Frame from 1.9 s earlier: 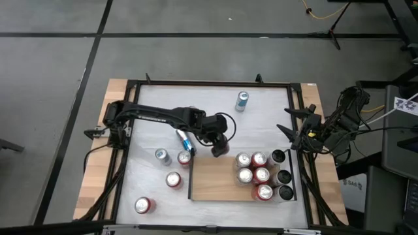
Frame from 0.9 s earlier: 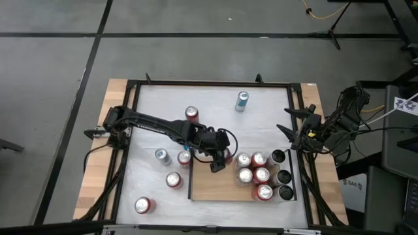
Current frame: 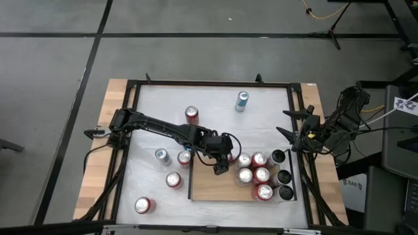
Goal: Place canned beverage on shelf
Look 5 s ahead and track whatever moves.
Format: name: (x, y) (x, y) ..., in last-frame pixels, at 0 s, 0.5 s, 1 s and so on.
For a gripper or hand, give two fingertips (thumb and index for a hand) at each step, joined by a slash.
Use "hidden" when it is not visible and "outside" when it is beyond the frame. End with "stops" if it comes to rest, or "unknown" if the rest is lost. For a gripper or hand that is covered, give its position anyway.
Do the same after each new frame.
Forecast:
robot's left gripper: (224, 151)/(228, 163) (224, 150)/(229, 164) (225, 150)/(229, 164) (228, 149)/(233, 163) (229, 146)/(234, 159) (214, 119)/(222, 130) (191, 98)/(202, 107) (189, 102)/(200, 110) (188, 108)/(199, 116) (188, 113)/(199, 121) (190, 112)/(200, 120)

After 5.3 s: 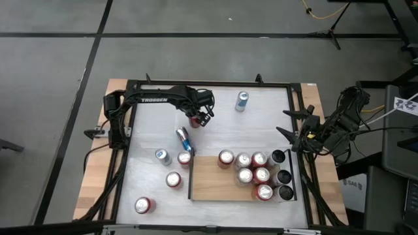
red soda can: (194, 118) (198, 120) (203, 133) (205, 159) (211, 173) (214, 174) stops
robot's left gripper: (191, 113)/(200, 120) (195, 110)/(203, 118) (201, 123)/(207, 133) (205, 150)/(209, 163) (212, 167)/(215, 180) (216, 168)/(218, 181) (216, 167)/(219, 182) (217, 167)/(220, 182) (217, 167)/(220, 182) (216, 167)/(220, 183) (215, 164)/(219, 181)

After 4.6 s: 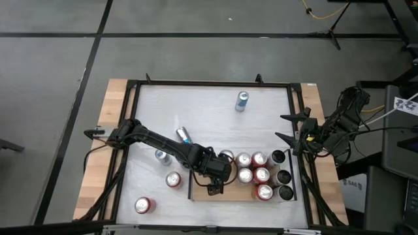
red soda can: (217, 175) (217, 175) (217, 175) (218, 174) (218, 174) (221, 173) (223, 174) (225, 174) (227, 175) stops
human hand: outside outside outside outside (48, 176)/(58, 176) (34, 173)/(44, 173) (34, 163)/(43, 164) (45, 148)/(52, 150) (51, 127)/(58, 130) (57, 99)/(62, 102) (63, 84)/(67, 87)
robot's left gripper: (216, 166)/(221, 183) (214, 163)/(218, 181) (209, 167)/(212, 185) (208, 168)/(211, 185) (207, 169)/(209, 179) (213, 170)/(215, 177) (210, 166)/(212, 173) (218, 161)/(220, 167) (212, 161)/(214, 168) (220, 167)/(222, 174) (214, 152)/(216, 159)

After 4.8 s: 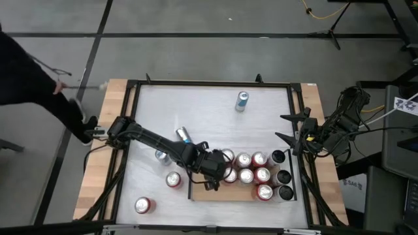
robot's left gripper: (215, 164)/(217, 170) (216, 141)/(218, 147) (222, 145)/(224, 152) (221, 144)/(223, 150) (207, 148)/(209, 154) (205, 152)/(207, 160) (204, 150)/(208, 166) (197, 151)/(205, 169) (180, 173)/(196, 187) (165, 183)/(180, 196) (162, 174)/(176, 187)

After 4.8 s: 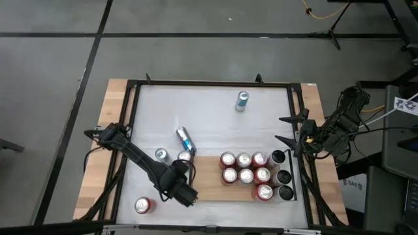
robot's left gripper: (163, 177)/(178, 191) (162, 175)/(177, 186) (163, 173)/(179, 183) (165, 174)/(182, 184) (167, 174)/(184, 182) (167, 174)/(184, 183) (165, 174)/(182, 182) (163, 172)/(180, 181) (167, 175)/(183, 183) (169, 175)/(184, 183) (166, 182)/(180, 185)

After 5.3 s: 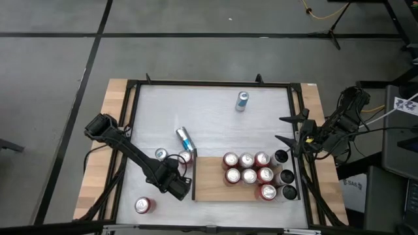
red soda can: hidden hidden hidden hidden (175, 173) (188, 171) (200, 170) (210, 168) stops
robot's left gripper: (167, 182)/(179, 185) (166, 181)/(179, 184) (166, 179)/(177, 182) (161, 176)/(171, 182) (165, 170)/(174, 176) (185, 148)/(191, 157) (205, 155)/(207, 167) (206, 161)/(206, 174) (208, 158)/(207, 171) (207, 158)/(205, 170) (208, 161)/(203, 173)

